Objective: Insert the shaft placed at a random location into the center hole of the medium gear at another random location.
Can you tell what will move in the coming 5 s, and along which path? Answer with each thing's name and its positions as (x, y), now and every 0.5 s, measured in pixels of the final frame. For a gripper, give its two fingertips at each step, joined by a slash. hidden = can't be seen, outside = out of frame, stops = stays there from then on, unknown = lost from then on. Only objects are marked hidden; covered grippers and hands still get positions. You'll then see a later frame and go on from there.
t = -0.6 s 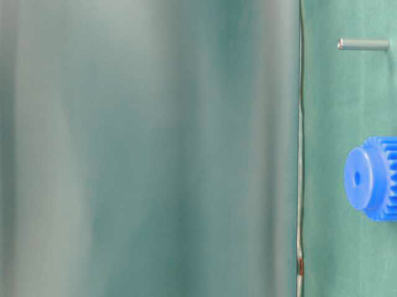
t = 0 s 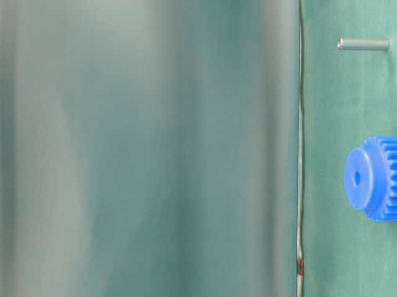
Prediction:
silver metal shaft: (363, 45) (363, 45) (363, 45) (363, 45) (363, 45) (339, 48) (300, 51) (293, 65) (296, 104) (302, 156) (304, 179)
black robot gripper: outside outside (343, 56)/(323, 54) (347, 54)/(332, 52) (348, 52)/(339, 51) (322, 54)/(318, 53) (283, 57)/(280, 56) (275, 73)/(273, 72) (278, 112)/(276, 110) (282, 166)/(280, 164) (285, 188)/(283, 186)

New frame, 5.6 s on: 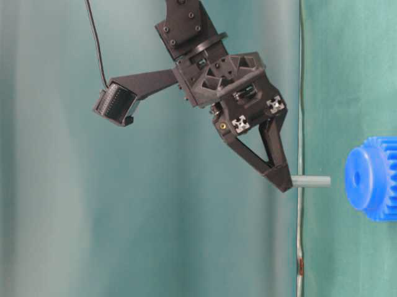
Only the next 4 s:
silver metal shaft: (305, 181) (321, 180) (343, 179) (365, 177) (373, 177) stops
black robot gripper: (285, 190)/(283, 188) (301, 190)/(299, 188) (323, 189)/(320, 187) (345, 188)/(341, 186) (353, 187)/(348, 186) (337, 191)/(323, 182) (284, 187)/(276, 178) (259, 170)/(257, 164) (256, 127)/(250, 124)

